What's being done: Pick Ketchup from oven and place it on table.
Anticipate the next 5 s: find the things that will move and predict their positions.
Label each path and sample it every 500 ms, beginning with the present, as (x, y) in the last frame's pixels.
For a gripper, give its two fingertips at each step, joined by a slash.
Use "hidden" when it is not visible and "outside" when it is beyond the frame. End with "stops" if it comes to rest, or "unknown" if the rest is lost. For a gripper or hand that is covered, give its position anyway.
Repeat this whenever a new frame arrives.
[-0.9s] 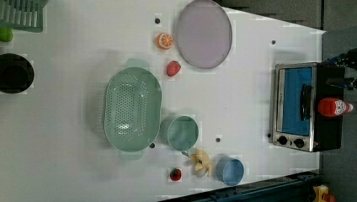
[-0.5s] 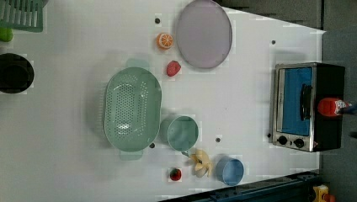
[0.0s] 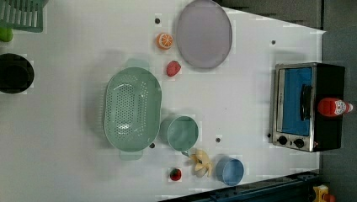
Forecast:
red ketchup bottle: (334, 107) (334, 107) (334, 107) (334, 109) (317, 101) (280, 83) (249, 78) (244, 93) (238, 103) (232, 107) (233, 107)
robot gripper: outside outside outside (341, 98)/(339, 121) (319, 92)/(323, 111) (277, 75)/(288, 94) (245, 71)/(259, 88) (239, 85)/(251, 100) (234, 93)/(246, 109) (249, 82)/(261, 102) (307, 60)/(316, 88)

